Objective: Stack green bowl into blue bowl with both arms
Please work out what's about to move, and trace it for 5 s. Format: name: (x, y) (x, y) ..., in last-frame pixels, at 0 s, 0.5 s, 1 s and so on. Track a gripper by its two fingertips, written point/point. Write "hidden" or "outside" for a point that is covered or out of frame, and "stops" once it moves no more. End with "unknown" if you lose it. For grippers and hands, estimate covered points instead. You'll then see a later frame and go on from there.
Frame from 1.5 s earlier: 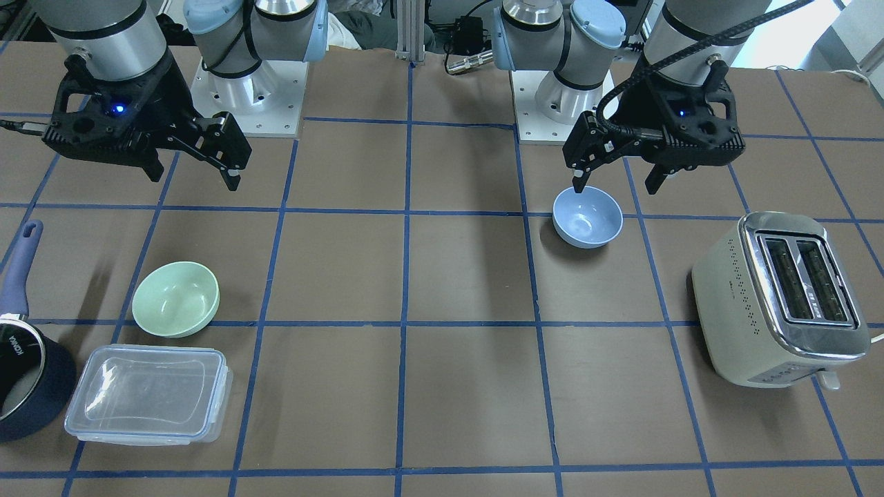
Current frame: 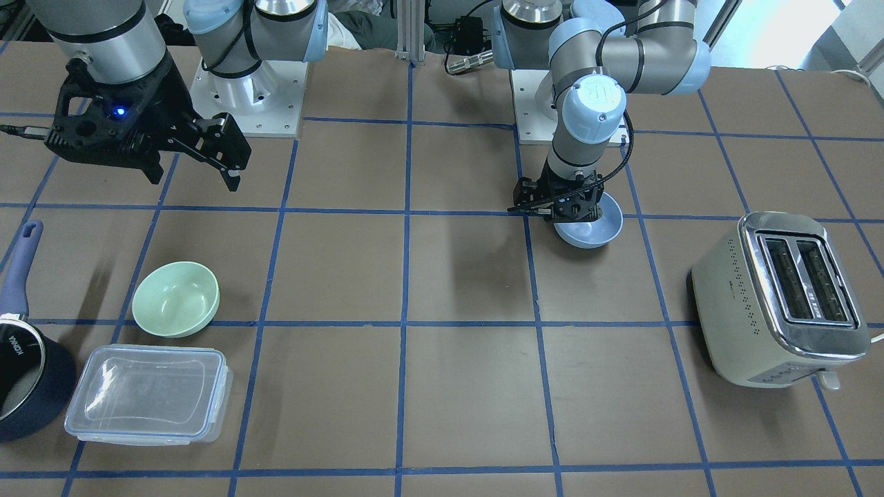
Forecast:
blue bowl: (587, 218) (587, 218) (563, 236) (521, 272) (479, 307) (435, 336) (414, 348) (409, 349) stops
robot's left gripper: (586, 177)/(540, 181) (579, 180)/(544, 185) (561, 186)/(558, 186) (534, 221)/(531, 221) (442, 293)/(440, 293) (404, 323)/(401, 324) (397, 326)/(391, 327) (501, 329)/(456, 330) (646, 252)/(579, 249) (665, 179)/(597, 181) (648, 190)/(578, 194)
robot's right gripper: (232, 187)/(161, 180) (232, 188)/(162, 180) (233, 188)/(162, 181) (234, 188)/(163, 181) (234, 188)/(164, 181) (234, 188)/(164, 180) (235, 190)/(164, 183) (229, 205)/(161, 198) (183, 236)/(126, 227) (161, 272)/(112, 261) (164, 294)/(128, 287)

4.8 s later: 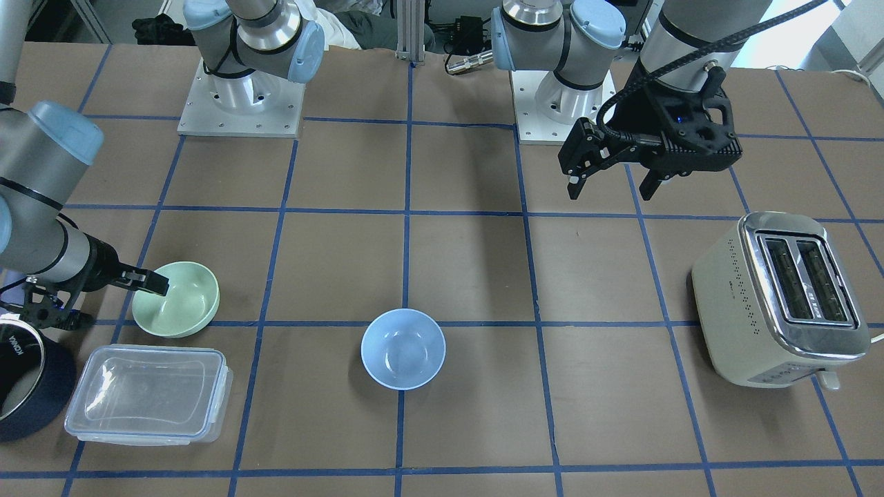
green bowl: (175, 300) (179, 299) (210, 292) (246, 287) (334, 308) (390, 329) (401, 340) stops
robot's right gripper: (164, 290)/(121, 281) (156, 294)/(145, 292) (155, 285)/(152, 285) (217, 279)/(215, 279) (307, 290)/(305, 290) (359, 320)/(356, 320) (366, 331)/(362, 331) (373, 335)/(338, 327) (332, 286)/(288, 282) (289, 208)/(238, 213) (241, 166)/(196, 170)

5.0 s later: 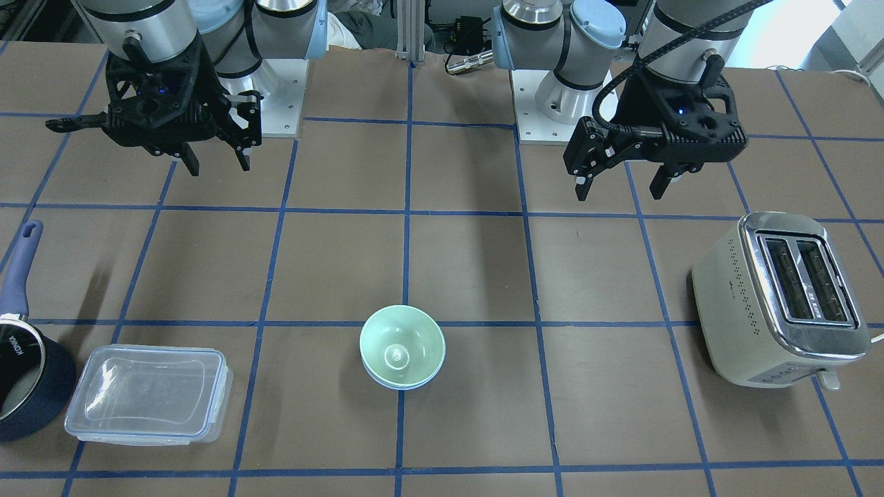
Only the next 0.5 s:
robot's right gripper: (242, 168)/(198, 171) (223, 160)/(177, 160)

